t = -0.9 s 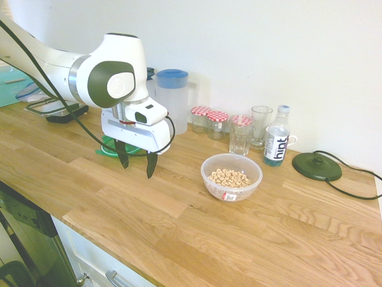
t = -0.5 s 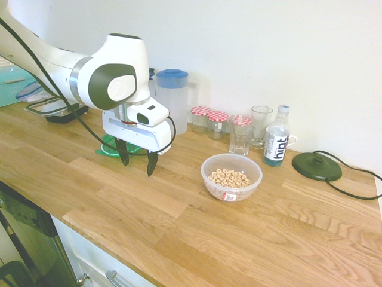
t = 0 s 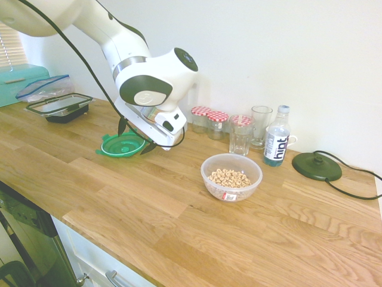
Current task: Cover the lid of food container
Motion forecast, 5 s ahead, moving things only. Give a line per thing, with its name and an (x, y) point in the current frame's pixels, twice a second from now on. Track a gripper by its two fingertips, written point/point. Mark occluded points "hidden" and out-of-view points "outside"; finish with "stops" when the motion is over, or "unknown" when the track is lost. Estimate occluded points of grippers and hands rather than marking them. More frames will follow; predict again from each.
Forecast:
green plastic lid: (122, 145) (122, 145) (122, 145) (122, 145) (122, 144) (121, 144) (119, 145) (118, 140) (119, 128) (144, 115) (181, 120)
gripper: (144, 153)/(125, 137) (143, 158)/(125, 141) (141, 156)/(125, 139) (141, 153)/(128, 134) (137, 152)/(125, 134) (135, 154)/(126, 140) (133, 154)/(129, 148) (126, 140)/(125, 139) (122, 106)/(121, 106) (162, 105)/(161, 105) (204, 86)/(203, 87)

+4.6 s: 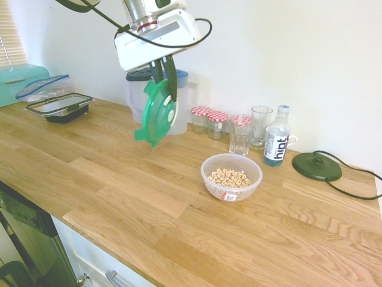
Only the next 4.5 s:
green plastic lid: (159, 113) (187, 122) (215, 131) (235, 142) (240, 152) (238, 155) (234, 157) (230, 160) (227, 163) (224, 166)
gripper: (172, 99)/(172, 99) (211, 86)/(210, 87) (219, 100)/(218, 101) (233, 116)/(233, 117) (234, 129)/(233, 130) (234, 132)/(234, 133) (229, 134)/(228, 135) (224, 135)/(224, 136) (212, 137)/(209, 146) (192, 139)/(181, 152)

